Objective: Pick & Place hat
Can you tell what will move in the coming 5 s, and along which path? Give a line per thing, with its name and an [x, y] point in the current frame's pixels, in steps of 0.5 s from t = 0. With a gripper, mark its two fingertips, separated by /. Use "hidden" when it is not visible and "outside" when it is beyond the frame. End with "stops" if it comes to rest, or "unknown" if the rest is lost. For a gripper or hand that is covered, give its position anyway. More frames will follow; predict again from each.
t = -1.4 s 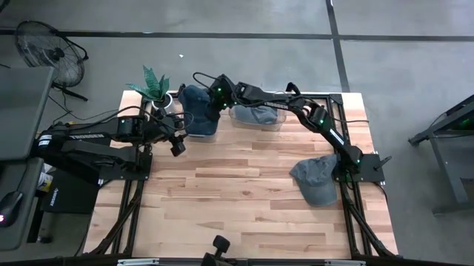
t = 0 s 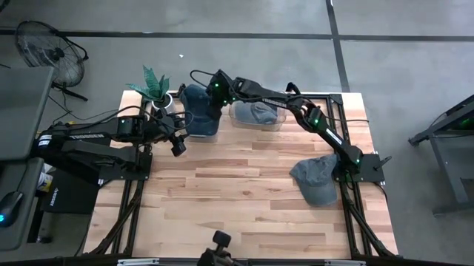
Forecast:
robot's left gripper: [184, 125]/[189, 134] [180, 120]/[186, 129] [174, 113]/[181, 122] [171, 115]/[178, 123] [166, 113]/[173, 121] [172, 109]/[180, 117] [173, 96]/[183, 102] [176, 86]/[185, 89] [191, 87]/[198, 90] [194, 86]/[195, 86] [197, 88]/[197, 88]
robot's right gripper: [209, 102]/[209, 102] [207, 87]/[207, 87] [212, 96]/[212, 96] [217, 82]/[217, 82] [195, 80]/[195, 80] [206, 93]/[206, 93] [234, 106]/[234, 106] [250, 130]/[250, 130] [268, 151]/[268, 151] [270, 158]/[270, 158] [266, 158]/[266, 158]

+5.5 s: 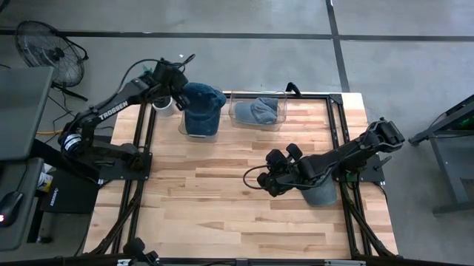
dark blue cap: [203, 109] [203, 109] [204, 110] [204, 114] [204, 117] stops
robot's left gripper: [183, 87]/[183, 87] [188, 92]/[188, 92] [201, 105]/[201, 105] [207, 115]/[207, 115] [208, 121]/[208, 121] [204, 121]/[204, 121] [205, 116]/[205, 116] [210, 118]/[210, 118] [214, 140]/[214, 140] [216, 155]/[216, 155] [219, 156]/[219, 156]
robot's right gripper: [266, 159]/[266, 159] [265, 159]/[265, 159] [265, 158]/[265, 158] [266, 159]/[266, 159] [266, 159]/[266, 159] [265, 159]/[265, 159] [265, 160]/[265, 160] [278, 161]/[278, 161] [295, 175]/[295, 175] [319, 201]/[320, 201] [319, 223]/[322, 212]

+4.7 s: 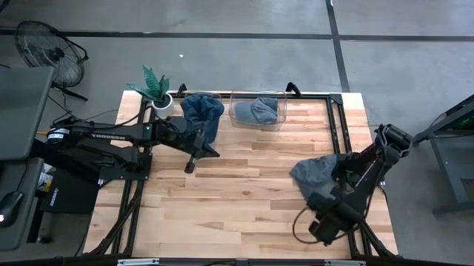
grey-blue cap: [315, 179] [315, 179] [315, 179] [315, 177] [313, 176] [313, 174] [312, 172] [312, 170] stops
robot's right gripper: [322, 215]/[324, 211] [321, 225]/[323, 213] [329, 211]/[332, 201] [328, 205]/[332, 196] [332, 199]/[335, 191] [330, 196]/[332, 193] [322, 193]/[322, 193] [313, 200]/[313, 199] [317, 205]/[319, 197] [319, 198]/[322, 187] [320, 191]/[323, 181]

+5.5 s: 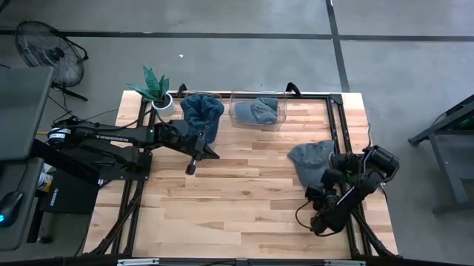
grey-blue cap: [312, 163] [301, 162] [290, 161] [279, 159] [269, 154] [280, 149] [287, 146] [274, 137] [262, 132] [258, 136] [258, 132]
robot's left gripper: [219, 158]/[219, 158] [219, 158]/[219, 158] [222, 152]/[222, 152] [221, 152]/[221, 152] [220, 154]/[220, 154] [219, 156]/[219, 156] [219, 156]/[219, 156] [221, 159]/[221, 159] [223, 157]/[223, 157] [226, 134]/[226, 134] [222, 127]/[222, 127]
robot's right gripper: [321, 183]/[323, 176] [318, 174]/[319, 174] [304, 169]/[304, 169] [290, 167]/[290, 167] [292, 159]/[292, 159] [306, 152]/[306, 152] [311, 149]/[311, 149] [299, 149]/[299, 149] [294, 141]/[294, 141] [289, 148]/[289, 148] [287, 146]/[287, 146]

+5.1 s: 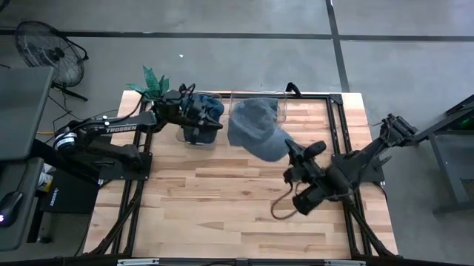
grey-blue cap: [258, 131] [256, 110] [256, 98] [257, 92] [256, 92] [254, 92] [257, 94] [257, 98] [255, 106] [253, 113] [248, 121]
robot's left gripper: [222, 127]/[222, 127] [224, 119]/[222, 124] [231, 113]/[230, 117] [241, 109]/[242, 109] [250, 106]/[251, 105] [251, 105]/[251, 105] [252, 107]/[252, 107] [250, 108]/[250, 108] [247, 110]/[247, 110] [238, 122]/[238, 122] [233, 126]/[233, 126]
robot's right gripper: [286, 141]/[286, 141] [275, 123]/[275, 123] [276, 108]/[276, 108] [274, 104]/[274, 104] [274, 103]/[274, 103] [274, 103]/[274, 103] [273, 108]/[274, 105] [277, 115]/[282, 107] [279, 123]/[287, 115] [278, 143]/[282, 132] [282, 133]/[282, 125]

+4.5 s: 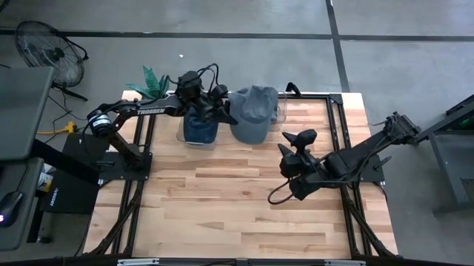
grey-blue cap: [253, 113] [248, 121] [244, 128] stops
robot's left gripper: [238, 122]/[238, 122] [233, 126]/[233, 126] [222, 135]/[222, 135] [221, 136]/[221, 136] [222, 136]/[222, 136] [222, 137]/[222, 137] [223, 137]/[222, 137] [223, 137]/[222, 137] [223, 137]/[222, 137] [223, 137]/[223, 137] [228, 135]/[228, 135]
robot's right gripper: [278, 143]/[282, 132] [282, 133]/[282, 125] [277, 128]/[283, 114] [273, 120]/[276, 108] [265, 115]/[267, 104] [258, 106]/[260, 96] [251, 106]/[253, 96] [253, 106]/[254, 97] [248, 117]/[250, 109] [251, 129]/[250, 124] [254, 127]/[252, 124]

